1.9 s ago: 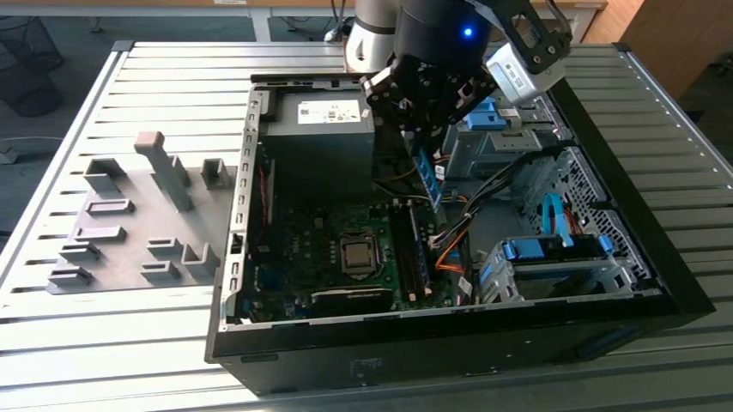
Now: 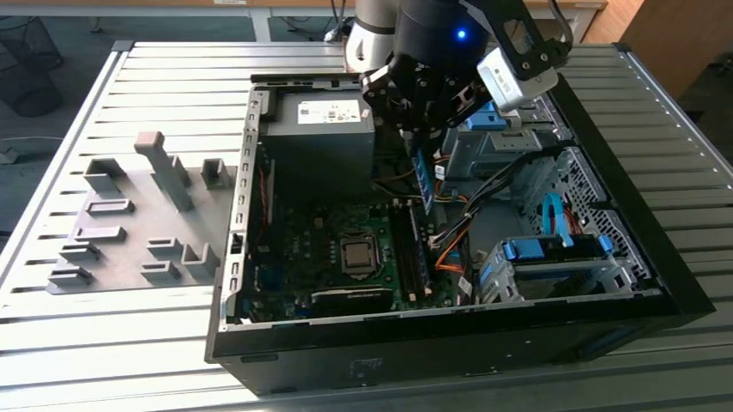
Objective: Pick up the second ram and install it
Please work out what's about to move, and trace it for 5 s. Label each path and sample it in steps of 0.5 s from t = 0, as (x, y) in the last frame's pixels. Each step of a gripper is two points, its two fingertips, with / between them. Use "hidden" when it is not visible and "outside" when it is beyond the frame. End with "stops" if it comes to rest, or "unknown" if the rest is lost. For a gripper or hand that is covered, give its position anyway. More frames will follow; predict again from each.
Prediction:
blue RAM stick: (424, 179) (423, 180) (423, 182) (422, 184) (421, 185) (421, 188) (421, 190) stops
gripper: (415, 158)/(412, 158) (415, 159)/(412, 159) (415, 160)/(411, 160) (415, 164)/(411, 164) (415, 166)/(411, 166) (414, 167)/(411, 168) (414, 169)/(410, 169) (414, 170)/(410, 171) (414, 172)/(410, 172) stops

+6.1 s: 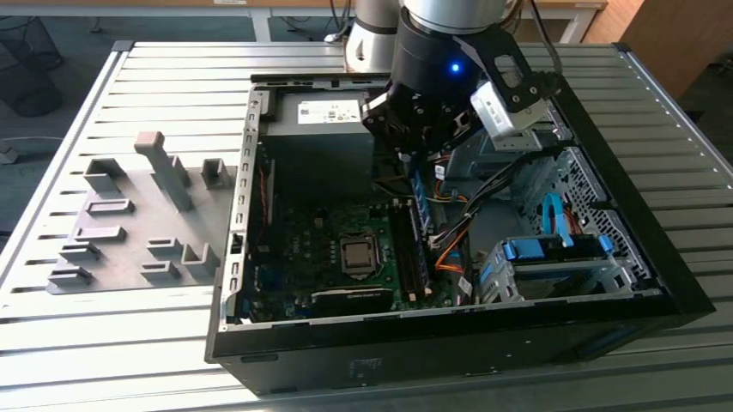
blue RAM stick: (420, 198) (418, 205) (418, 206) (418, 206) (418, 206) (418, 208) (417, 211) (416, 213) stops
gripper: (414, 179)/(410, 179) (412, 186)/(409, 186) (412, 187)/(409, 187) (412, 187)/(409, 187) (412, 187)/(409, 187) (411, 189)/(408, 189) (411, 192)/(407, 193) (410, 194)/(407, 195) stops

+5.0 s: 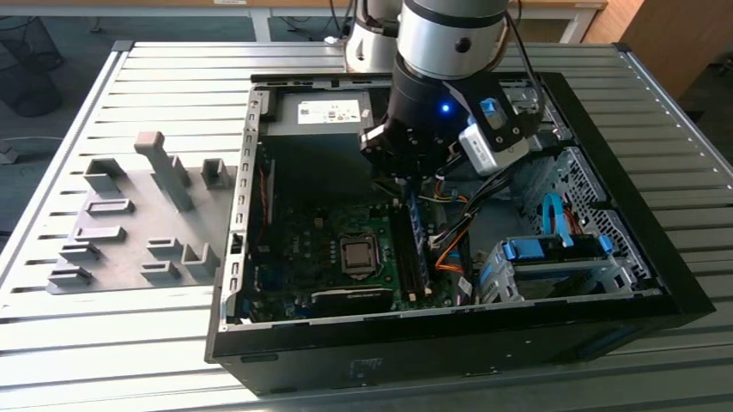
blue RAM stick: (416, 219) (416, 221) (415, 224) (415, 227) (414, 229) (414, 230) (414, 231) (413, 233) (413, 235) stops
gripper: (410, 199)/(407, 200) (410, 202)/(407, 203) (410, 205)/(406, 205) (409, 209)/(406, 210) (408, 214)/(405, 214) (408, 215)/(405, 215) (408, 215)/(405, 215) (408, 215)/(405, 215) (409, 218)/(405, 218) (408, 221)/(405, 222) (408, 225)/(405, 225)

